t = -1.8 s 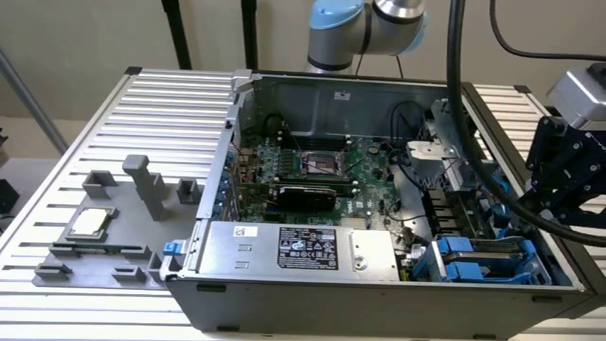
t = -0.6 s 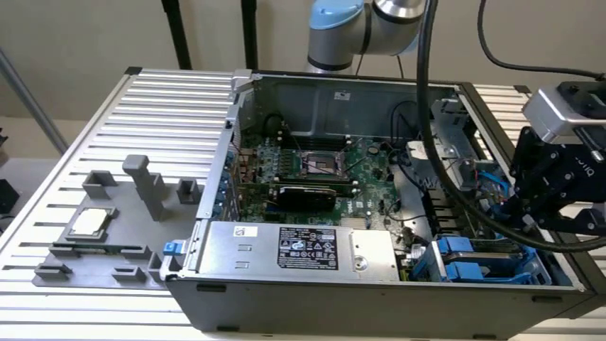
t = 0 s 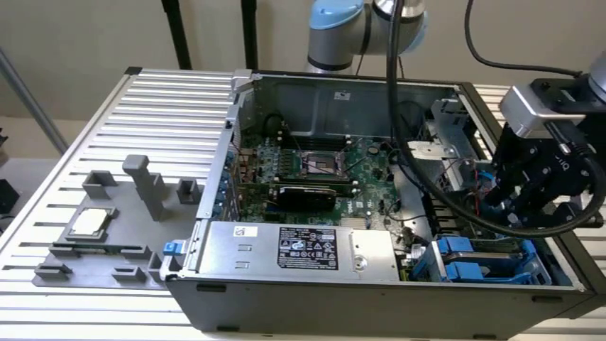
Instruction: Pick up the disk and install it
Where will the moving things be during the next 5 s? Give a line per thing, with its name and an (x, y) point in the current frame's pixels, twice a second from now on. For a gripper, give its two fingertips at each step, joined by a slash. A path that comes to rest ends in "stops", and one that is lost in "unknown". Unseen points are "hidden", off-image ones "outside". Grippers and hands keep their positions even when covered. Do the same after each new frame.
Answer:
gripper: (493, 178)/(525, 238) (479, 178)/(510, 238) (477, 184)/(507, 246) (483, 195)/(517, 262) (494, 200)/(529, 269) (510, 197)/(547, 267) (515, 195)/(553, 265) (513, 197)/(554, 267) stops

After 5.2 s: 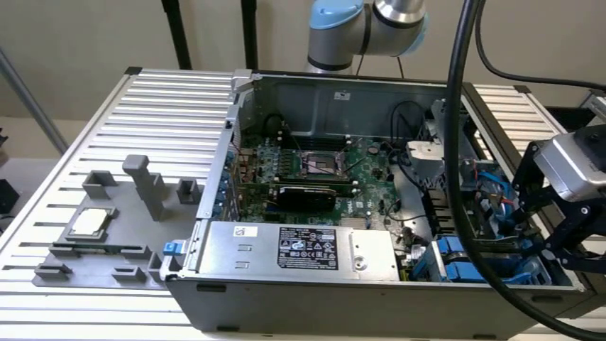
gripper: (514, 199)/(558, 268) (527, 235)/(527, 235) (527, 235)/(527, 235) (527, 235)/(527, 235) (525, 233)/(525, 233) (518, 230)/(518, 230) (512, 232)/(512, 232) (509, 234)/(509, 234) (508, 238)/(508, 238) stops

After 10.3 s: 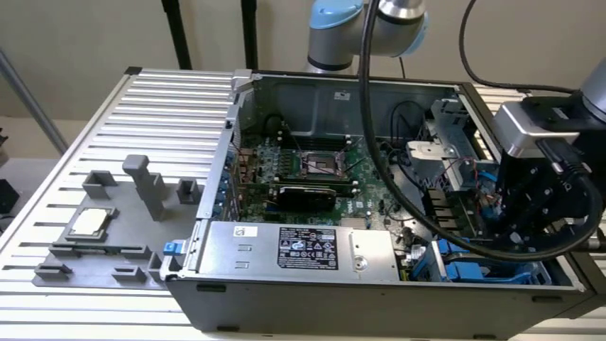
gripper: (497, 200)/(533, 264) (507, 188)/(546, 253) (509, 180)/(550, 245) (502, 180)/(542, 245) (500, 182)/(539, 246) (498, 185)/(535, 249) (507, 223)/(507, 223) (501, 224)/(501, 224) (497, 227)/(497, 227) (497, 230)/(497, 230) (496, 234)/(496, 234)

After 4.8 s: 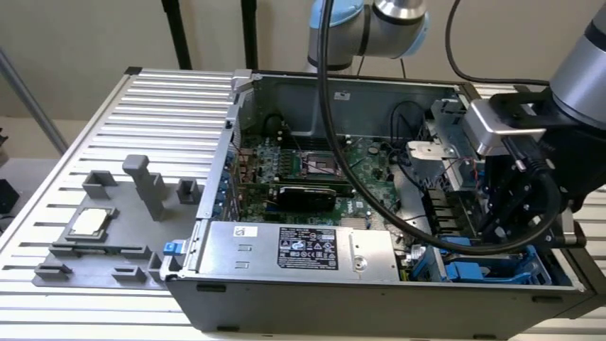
gripper: (496, 233)/(496, 233) (495, 234)/(495, 234) (494, 236)/(494, 236) (495, 236)/(495, 236) (495, 236)/(495, 236) (494, 238)/(494, 238) (489, 225)/(502, 250) (487, 199)/(520, 263) (486, 192)/(520, 256) (482, 191)/(515, 255) (482, 191)/(515, 255)

